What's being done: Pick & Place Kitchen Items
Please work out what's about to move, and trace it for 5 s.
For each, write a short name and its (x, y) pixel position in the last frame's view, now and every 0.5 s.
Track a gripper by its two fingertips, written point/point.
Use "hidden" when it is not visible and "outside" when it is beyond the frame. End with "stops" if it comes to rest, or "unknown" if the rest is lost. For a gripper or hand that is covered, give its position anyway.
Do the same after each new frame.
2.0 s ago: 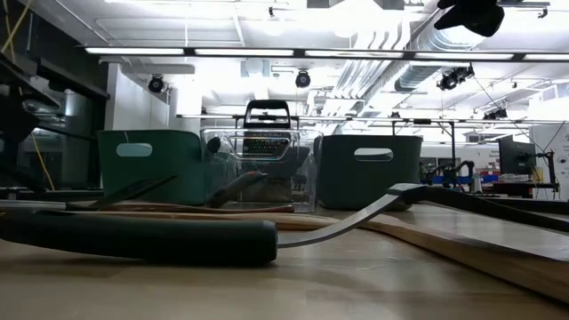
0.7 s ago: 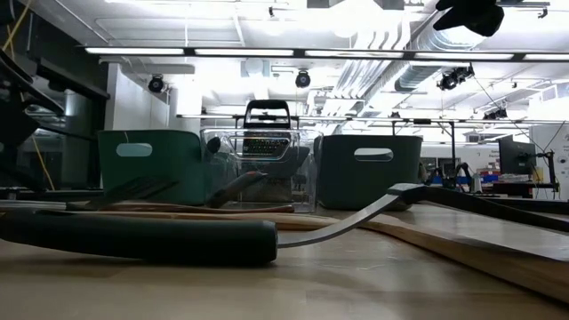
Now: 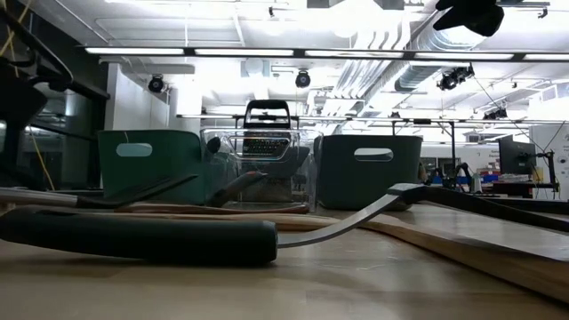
black slotted turner with steel shaft: (62, 198) (71, 186) (89, 106) (111, 52) (137, 27) (167, 20) (198, 21) (201, 42) (195, 71) (186, 100) (179, 117)
robot's left gripper: outside outside outside outside (88, 35)/(93, 24) (145, 26)/(151, 17) (187, 27)/(192, 18) (216, 40)/(219, 31) (212, 65)/(214, 56) (194, 88)/(198, 80) (188, 104)/(192, 97)
robot's right gripper: (437, 10)/(435, 28) (437, 10)/(435, 28) (437, 10)/(435, 28) (437, 11)/(435, 28) (436, 11)/(434, 28) (436, 11)/(434, 28) (435, 13)/(433, 29) (435, 13)/(433, 29) (426, 18)/(429, 32) (420, 14)/(425, 29) (415, 15)/(420, 28)

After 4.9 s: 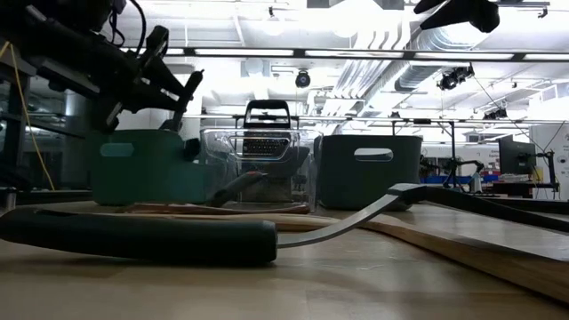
black slotted turner with steel shaft: (178, 118) (184, 127) (183, 133) stops
robot's left gripper: (187, 105)/(191, 98) (188, 106)/(194, 96) (193, 96)/(200, 81) (201, 62)/(203, 43) (189, 22)/outside (187, 16)/outside outside outside (225, 49)/(197, 8) (206, 115)/(174, 87) (187, 89)/(130, 57)
robot's right gripper: (416, 13)/(421, 28) (411, 21)/(416, 34) (411, 22)/(416, 34) (411, 20)/(416, 34) (412, 18)/(416, 33) (416, 25)/(423, 40) (426, 23)/(432, 41) outside/(451, 21) outside/(470, 3) outside outside

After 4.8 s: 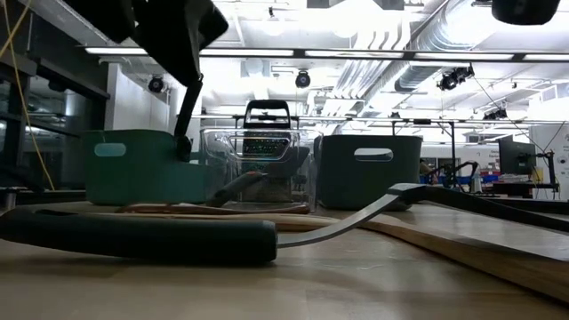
wide spatula with thick black handle: (298, 231) (298, 231) (298, 231) (298, 231) (298, 231) (299, 233) (302, 236) (302, 236) (289, 201) (325, 34) (230, 12)
robot's left gripper: (187, 88)/(128, 50) (163, 90)/(83, 52) (182, 131)/(109, 122) (143, 207)/(51, 215) (120, 258)/(31, 286) (101, 283)/(48, 308) (73, 309)/outside (68, 296)/(27, 314) (94, 217)/(62, 220) (162, 78)/(145, 53) outside

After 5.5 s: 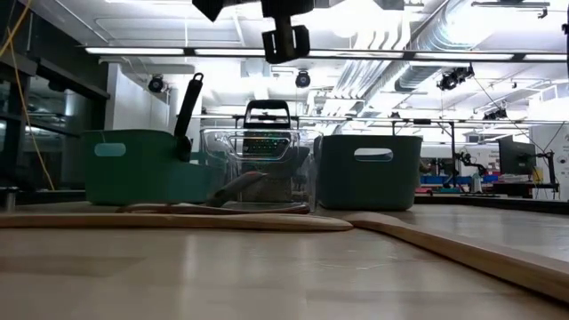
wide spatula with thick black handle: (282, 18) (290, 25) (291, 18) (290, 12) (289, 10) (288, 9) (290, 10) (293, 14) (299, 23) (299, 40) (271, 89)
robot's left gripper: outside (336, 25)/(335, 9) outside outside outside outside outside outside outside outside outside
robot's right gripper: outside outside outside outside outside outside outside outside outside (286, 34)/(288, 40) (256, 99)/(259, 105)

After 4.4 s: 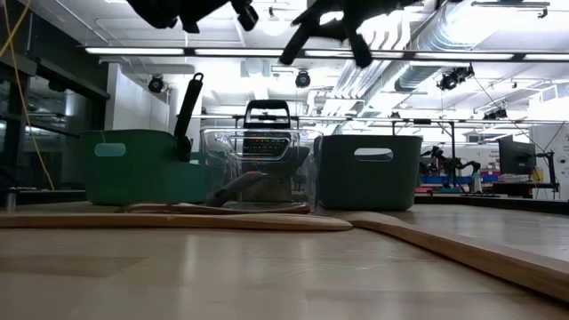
wide spatula with thick black handle: (304, 30) (277, 79) (263, 108) (270, 107) (275, 108) (275, 122) (261, 144) (262, 147) stops
robot's right gripper: (296, 24)/(298, 31) (259, 93)/(262, 99) (256, 99)/(259, 105) (260, 88)/(265, 94) (275, 102)/(281, 107) (271, 117)/(277, 122) (261, 126)/(267, 131) (256, 125)/(267, 134) (254, 121)/(275, 139) (260, 111)/(281, 130) (261, 110)/(262, 111)

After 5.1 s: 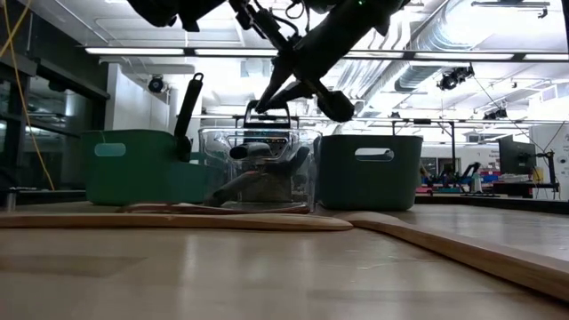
wide spatula with thick black handle: (262, 149) (262, 149) (262, 149) (261, 149) (260, 149) (260, 149) (259, 144) (257, 132) (255, 120) (255, 116) (256, 114)
robot's right gripper: (260, 110)/(260, 110) (258, 134)/(258, 134) (264, 140)/(264, 140) (264, 119)/(264, 119) (260, 120)/(281, 138) (242, 126)/(272, 153) (245, 147)/(260, 161) (244, 145)/(250, 150) (245, 121)/(251, 126) (242, 117)/(248, 122) (243, 113)/(248, 118)

